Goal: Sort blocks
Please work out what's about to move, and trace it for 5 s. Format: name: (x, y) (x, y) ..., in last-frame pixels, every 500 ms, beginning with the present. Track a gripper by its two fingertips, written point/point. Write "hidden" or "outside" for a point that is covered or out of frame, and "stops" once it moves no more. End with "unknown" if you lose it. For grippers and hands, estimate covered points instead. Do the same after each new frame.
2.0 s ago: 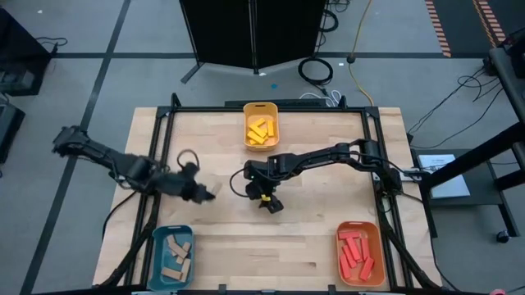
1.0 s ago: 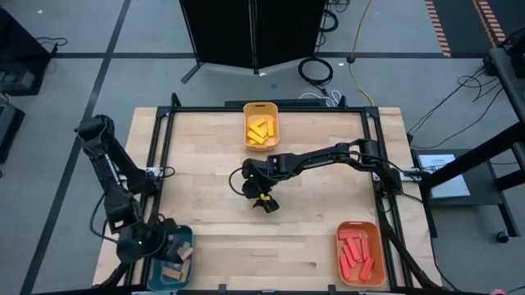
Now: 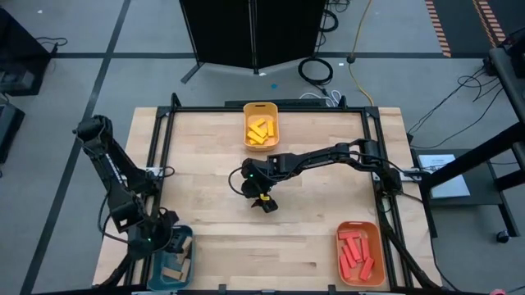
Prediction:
plain wooden block: (185, 244) (183, 243) (181, 241) (180, 240) (180, 239) hidden hidden hidden (179, 235) stops
robot's left gripper: (179, 250)/(183, 252) (181, 243)/(185, 245) (174, 236)/(179, 238) (174, 237)/(179, 239) (176, 240)/(181, 242) (173, 242)/(178, 245) (171, 242)/(177, 245) (171, 240)/(181, 246) (191, 232)/(196, 239) (215, 188)/(217, 200) (232, 154)/(233, 170)
robot's right gripper: (251, 206)/(246, 197) (251, 206)/(246, 197) (251, 205)/(246, 196) (251, 204)/(246, 195) (251, 204)/(246, 195) (249, 204)/(244, 195) (248, 204)/(243, 194) (248, 204)/(243, 194) (246, 199)/(242, 189) (255, 188)/(251, 177) (269, 168)/(267, 157)

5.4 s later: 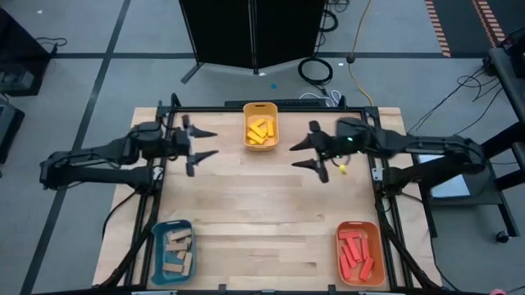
robot's left gripper: (218, 136)/(220, 151) (193, 134)/(195, 148) (204, 142)/(206, 154) (207, 145)/(208, 157) (205, 141)/(208, 153) (205, 140)/(207, 153) (205, 140)/(207, 153) (205, 141)/(207, 153) (207, 143)/(209, 155) (209, 147)/(211, 159) (204, 145)/(206, 155)
robot's right gripper: (289, 164)/(288, 152) (299, 164)/(298, 152) (299, 161)/(299, 158) (308, 162)/(308, 162) (316, 162)/(316, 162) (316, 168)/(316, 168) (319, 162)/(319, 162) (323, 160)/(323, 160) (323, 164)/(323, 164) (323, 166)/(323, 166) (327, 162)/(327, 162)

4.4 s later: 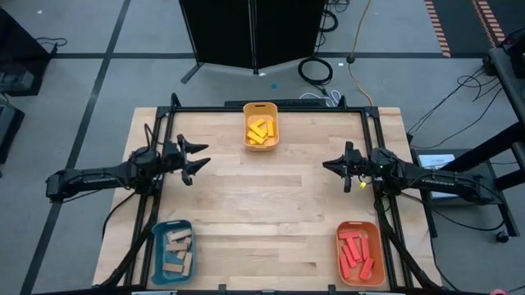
robot's left gripper: (209, 147)/(211, 158) (205, 145)/(208, 155) (201, 142)/(206, 151) (198, 138)/(204, 146) stops
robot's right gripper: (323, 165)/(323, 165) (326, 163)/(326, 163) (329, 175)/(329, 175) stops

